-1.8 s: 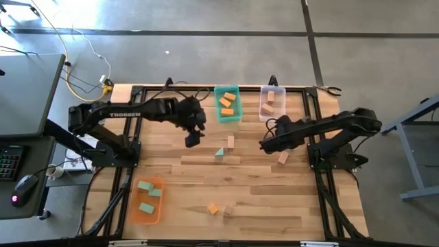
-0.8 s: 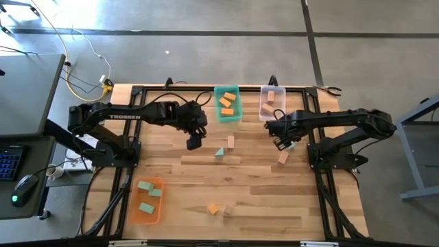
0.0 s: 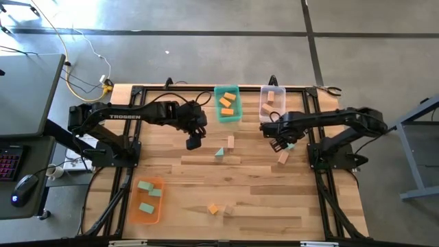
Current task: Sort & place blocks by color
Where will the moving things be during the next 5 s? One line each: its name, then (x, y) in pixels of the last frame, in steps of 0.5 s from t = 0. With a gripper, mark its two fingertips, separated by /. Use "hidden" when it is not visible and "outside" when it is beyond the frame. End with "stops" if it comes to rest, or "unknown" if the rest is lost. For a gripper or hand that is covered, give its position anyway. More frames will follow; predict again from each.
teal cube: (291, 145) (291, 145) (291, 145) hidden hidden hidden hidden (242, 135) (239, 132) (237, 129) (236, 126)
robot's left gripper: (204, 127)/(205, 137) (204, 127)/(205, 137) (204, 127)/(205, 137) (204, 127)/(205, 137) (204, 126)/(206, 136) (206, 126)/(207, 136) (205, 123)/(207, 133) (213, 122)/(213, 133) (228, 123)/(227, 135) (234, 122)/(233, 135) (234, 125)/(233, 137)
robot's right gripper: (286, 143)/(294, 138) (288, 145)/(295, 139) (287, 147)/(294, 141) (291, 146)/(294, 143) (284, 140)/(287, 138) (264, 136)/(267, 133) (248, 139)/(250, 135) (240, 139)/(241, 134) (237, 135)/(237, 130) (236, 132)/(236, 126) (236, 127)/(236, 122)

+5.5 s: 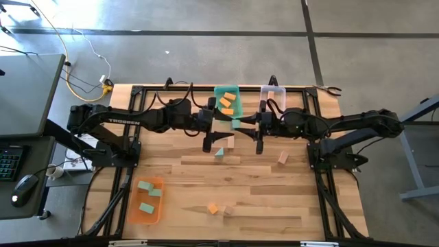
teal cube: (236, 123) (236, 123) (235, 125) (225, 131) (203, 144) (181, 158) (161, 174) (150, 188) (145, 196) (146, 198) (146, 200)
robot's left gripper: (235, 121)/(235, 134) (236, 119)/(236, 130) (236, 124)/(235, 129) (228, 128)/(227, 133) (204, 138)/(204, 143) (180, 157)/(180, 162) (161, 172)/(162, 177) (146, 187)/(147, 192) (140, 193)/(142, 198) (141, 194)/(142, 201) (141, 192)/(143, 202)
robot's right gripper: (235, 127)/(236, 122) (235, 127)/(236, 122) (235, 129)/(236, 121) (235, 132)/(237, 119) (235, 133)/(237, 120) (235, 128)/(237, 115) (231, 119)/(235, 108) (218, 122)/(223, 112) (221, 130)/(228, 122) (226, 136)/(234, 131) (226, 139)/(235, 134)

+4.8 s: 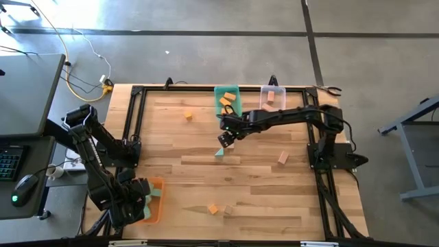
plain wooden rectangular block: (230, 142) (230, 142) (230, 142) hidden hidden hidden hidden hidden hidden hidden (272, 104)
robot's left gripper: (141, 192)/(143, 202) (141, 192)/(143, 202) (142, 191)/(144, 202) (147, 189)/(149, 199) (159, 178)/(162, 189) (174, 149)/(178, 159) (174, 122)/(179, 130) (181, 109)/(186, 116) (184, 104)/(189, 111) stops
robot's right gripper: (226, 138)/(235, 133) (227, 141)/(236, 136) (228, 144)/(236, 140) (232, 143)/(235, 141) (233, 133)/(236, 131) (253, 108)/(256, 105) (265, 98)/(269, 95) (270, 99)/(273, 97) (268, 104)/(271, 102) (267, 104)/(273, 99) (267, 98)/(273, 93)

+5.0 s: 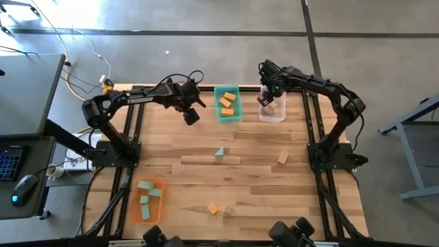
robot's left gripper: (187, 106)/(191, 113) (184, 106)/(188, 112) (184, 111)/(188, 118) (186, 112)/(190, 118) (190, 115)/(191, 119) (210, 107)/(212, 111) (225, 99)/(226, 103) (226, 103)/(227, 107) (222, 103)/(224, 107) (220, 102)/(222, 109) (215, 104)/(217, 111)
robot's right gripper: (267, 98)/(273, 93) (268, 95)/(275, 91) (266, 97)/(273, 92) (266, 97)/(272, 92) (264, 99)/(270, 93) (264, 97)/(270, 91) (262, 96)/(268, 91) (255, 102)/(261, 97) (248, 125)/(254, 119) (243, 141)/(249, 134) (240, 146)/(243, 138)

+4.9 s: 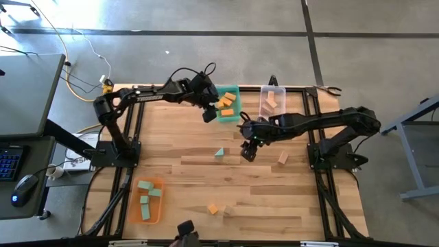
robot's left gripper: (216, 103)/(218, 110) (205, 112)/(206, 121) (193, 114)/(194, 123) (191, 113)/(192, 123) stops
robot's right gripper: (241, 146)/(245, 138) (230, 151)/(232, 142) (226, 172)/(228, 161) (220, 191)/(221, 179) (220, 207)/(221, 196) (225, 216)/(221, 204) stops

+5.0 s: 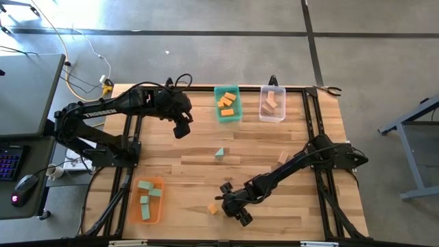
robot's left gripper: (190, 111)/(193, 120) (190, 111)/(193, 120) (190, 111)/(193, 120) (191, 111)/(193, 121) (194, 113)/(195, 122) (198, 112)/(199, 122) (201, 113)/(201, 123) (202, 111)/(204, 120) (203, 108)/(206, 119) (206, 110)/(208, 121) (214, 129)/(214, 142)
robot's right gripper: (228, 216)/(222, 207) (226, 213)/(223, 207) (229, 191)/(229, 185) (239, 155)/(240, 149) (256, 115)/(260, 109) (270, 100)/(275, 96) (271, 101)/(276, 98) (271, 107)/(276, 103) (271, 108)/(277, 104) (270, 106)/(276, 101) (268, 103)/(275, 98)

